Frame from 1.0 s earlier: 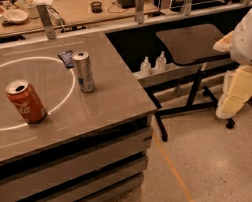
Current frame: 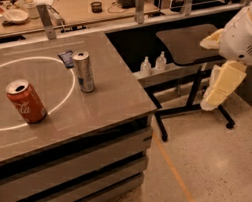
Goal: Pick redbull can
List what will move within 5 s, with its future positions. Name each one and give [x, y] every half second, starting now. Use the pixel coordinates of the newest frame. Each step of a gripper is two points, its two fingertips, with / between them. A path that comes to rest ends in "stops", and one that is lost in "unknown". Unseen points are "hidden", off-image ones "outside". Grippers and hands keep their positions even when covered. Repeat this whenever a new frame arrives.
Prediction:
robot gripper: [205, 107]/[201, 44] [183, 101]/[181, 41] [165, 97]/[163, 37] [158, 97]/[159, 38] [147, 96]/[149, 40] [134, 95]/[137, 42] [120, 94]/[126, 43] [113, 94]/[123, 48] [103, 93]/[115, 52] [93, 93]/[102, 52] [85, 94]/[91, 53]

